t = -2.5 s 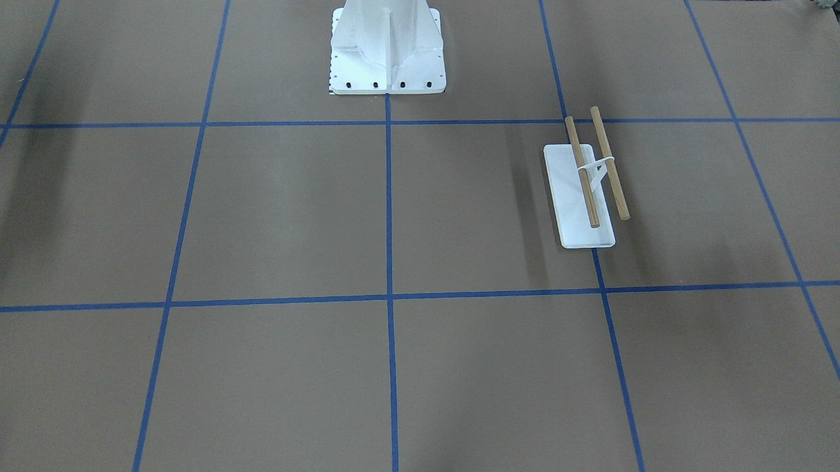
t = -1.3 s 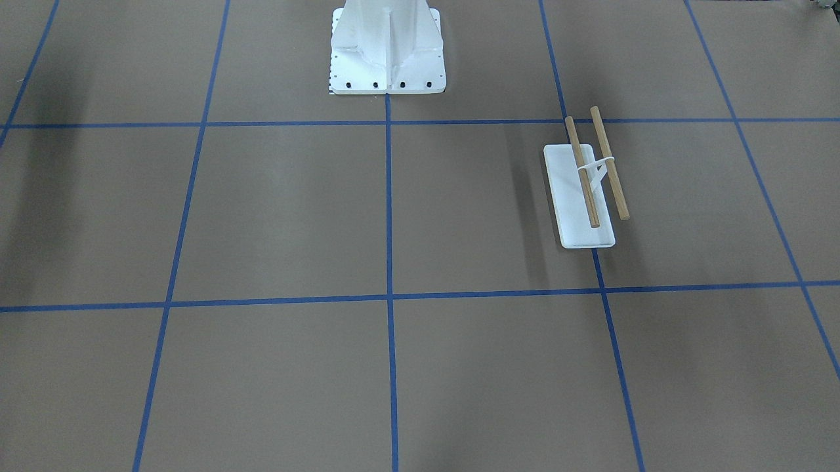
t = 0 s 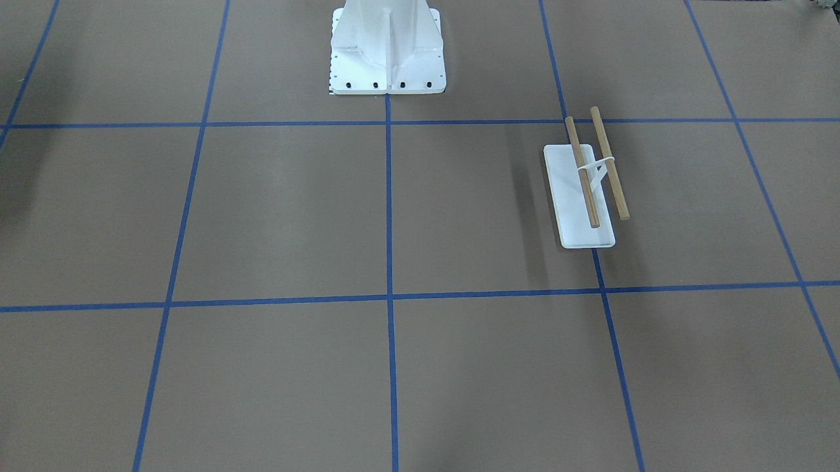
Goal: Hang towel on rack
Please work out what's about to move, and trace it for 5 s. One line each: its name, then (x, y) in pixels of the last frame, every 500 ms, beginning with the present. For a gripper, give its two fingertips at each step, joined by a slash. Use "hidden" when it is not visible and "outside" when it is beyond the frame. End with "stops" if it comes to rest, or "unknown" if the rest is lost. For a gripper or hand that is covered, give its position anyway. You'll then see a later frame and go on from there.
blue towel: hidden hidden hidden hidden hidden hidden hidden hidden hidden (42, 250) (113, 245)
robot's left gripper: outside outside outside outside outside outside outside outside outside outside (827, 210)/(788, 198)
robot's right gripper: outside outside outside outside outside outside outside outside outside outside (54, 226)/(54, 226)

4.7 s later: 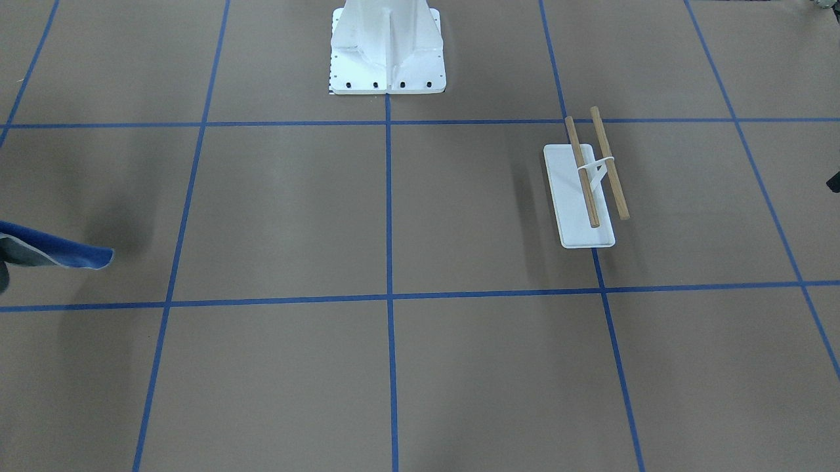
blue towel: (42, 250) (143, 242) (245, 234) (320, 221) (364, 202) (408, 184) (414, 187) (417, 188) stops
robot's left gripper: outside (790, 210)/(757, 201) (681, 206)/(656, 204) (572, 197)/(544, 196) (499, 182)/(470, 186) (471, 168)/(444, 175) (459, 160)/(432, 170) (455, 156)/(428, 167) (447, 165)/(426, 173) (445, 166)/(425, 173) (436, 170)/(429, 173)
robot's right gripper: outside (101, 223)/(100, 224) (246, 208)/(246, 208) (342, 178)/(341, 178) (405, 145)/(404, 146) (418, 145)/(417, 145) (422, 146)/(421, 146) (421, 155)/(421, 155) stops

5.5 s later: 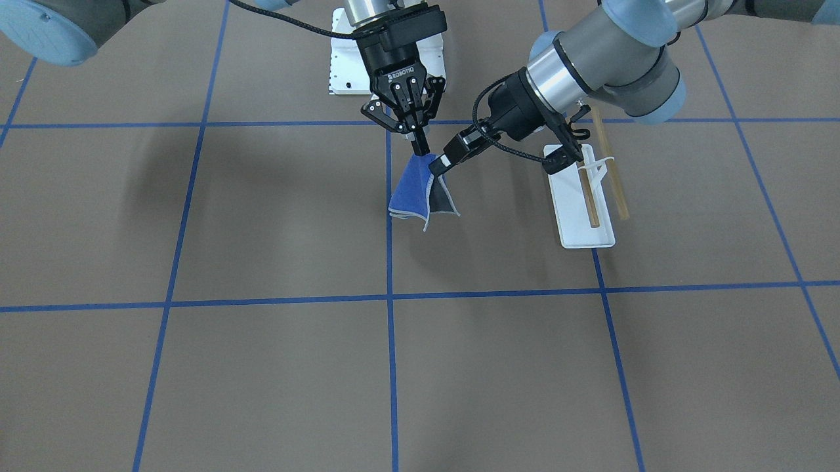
blue towel: (421, 191) (452, 190) (483, 188) (517, 188) (566, 198) (590, 200) stops
robot's left gripper: (435, 172)/(434, 172) (437, 170)/(436, 170) (471, 156)/(471, 156) (542, 160)/(542, 160) (617, 169)/(616, 169) (663, 168)/(662, 167) (708, 171)/(708, 171) (746, 182)/(730, 178) outside/(837, 191) outside outside
robot's right gripper: (423, 153)/(423, 154) (430, 136)/(409, 147) (364, 166)/(308, 192) (261, 230)/(198, 250) (148, 258)/(76, 273) (86, 264)/(7, 281) (67, 268)/outside (44, 266)/outside outside outside outside

